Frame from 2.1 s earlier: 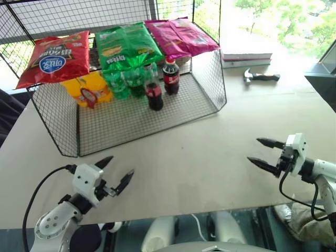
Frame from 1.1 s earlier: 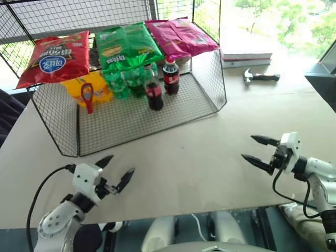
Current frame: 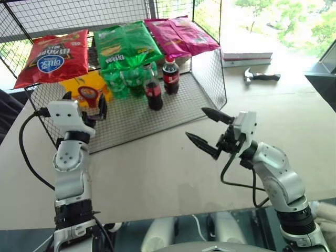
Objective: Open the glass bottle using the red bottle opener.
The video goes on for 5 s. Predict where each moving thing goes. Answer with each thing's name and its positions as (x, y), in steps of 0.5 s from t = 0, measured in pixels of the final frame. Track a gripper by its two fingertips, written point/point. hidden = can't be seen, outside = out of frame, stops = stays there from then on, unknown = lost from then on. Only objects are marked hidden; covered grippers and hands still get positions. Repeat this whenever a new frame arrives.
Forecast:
red bottle opener: (89, 98) (88, 97) (89, 97) (108, 102) (131, 109) (153, 115) (171, 119) (170, 123) (173, 124) (193, 114) (214, 104)
left gripper: (70, 91)/(102, 93) (72, 91)/(103, 93) (87, 92)/(92, 91) (107, 98)/(112, 97) (132, 104)/(136, 104) (156, 110)/(160, 111) (174, 114)/(177, 115) (173, 118)/(176, 118) (176, 120)/(179, 121) (163, 106)/(172, 110) (149, 92)/(166, 99)
right gripper: (185, 132)/(201, 109) (186, 132)/(202, 109) (186, 132)/(203, 109) (185, 135)/(201, 113) (184, 139)/(198, 119) (178, 142)/(190, 124) (162, 145)/(170, 132) (164, 145)/(169, 139) (170, 145)/(173, 142) (192, 130)/(195, 127) (213, 115)/(217, 112)

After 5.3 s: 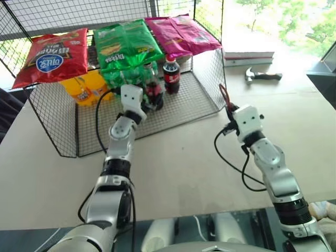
red bottle opener: (226, 98) (222, 104) (224, 102) (230, 98) (236, 93) (236, 93) (235, 93) (215, 95) (207, 94) (209, 92) (207, 94)
glass cola bottle: (153, 89) (154, 88) (161, 97) (172, 112) (183, 128) stops
red metal bottle cap: (148, 64) (150, 63) (158, 73) (171, 90) (184, 107) (183, 106) (184, 106) (184, 106) (182, 105) (182, 104) (180, 103)
left gripper: (141, 84)/(162, 93) (148, 80)/(165, 85) (157, 85)/(174, 93) (170, 95)/(188, 109) (184, 105)/(202, 125) (186, 102)/(202, 122) (191, 101)/(202, 114) (192, 101)/(200, 111) (188, 102)/(199, 115) (186, 103)/(200, 118) (190, 104)/(199, 117)
right gripper: (226, 106)/(230, 103) (222, 111)/(226, 108) (224, 109)/(228, 106) (230, 104)/(234, 101) (236, 99)/(240, 96) (236, 99)/(240, 96) (235, 100)/(240, 96) (218, 100)/(221, 97) (210, 99)/(213, 95) stops

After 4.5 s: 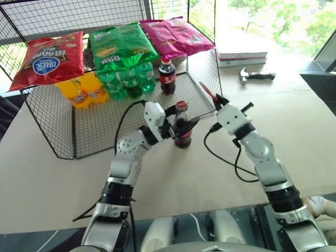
red bottle opener: (209, 92) (207, 94) (191, 104) (186, 105) (182, 105) (183, 104) (184, 101) (184, 95) (184, 80) (189, 73) (197, 75)
red metal bottle cap: (182, 104) (180, 103) (178, 103) (176, 104) (174, 105) (176, 105) (177, 104) (178, 102) hidden hidden hidden
left gripper: (186, 103)/(200, 118) (190, 104)/(199, 117) (186, 106)/(199, 117) (183, 106)/(197, 117) (180, 107)/(195, 117) (181, 107)/(196, 117) (183, 106)/(198, 117) (186, 105)/(198, 117) (188, 104)/(198, 117) (187, 107)/(197, 120) (184, 113)/(195, 130)
right gripper: (213, 98)/(216, 94) (211, 98)/(214, 94) (198, 106)/(200, 100) (194, 106)/(195, 100) (190, 106)/(190, 100) (193, 102)/(192, 96) (194, 94)/(193, 89) (194, 84)/(192, 79) (195, 70)/(193, 64) (200, 68)/(200, 62) (205, 75)/(206, 69)

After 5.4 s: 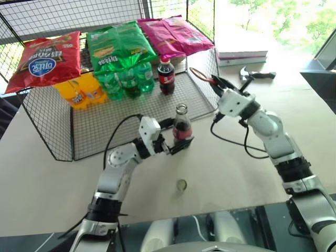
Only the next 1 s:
red bottle opener: (203, 77) (213, 108) (216, 134)
left gripper: (181, 119)/(194, 137) (161, 133)/(176, 150) (145, 143)/(161, 159)
right gripper: (209, 81)/(212, 75) (213, 119)/(216, 116) (213, 148)/(217, 145)

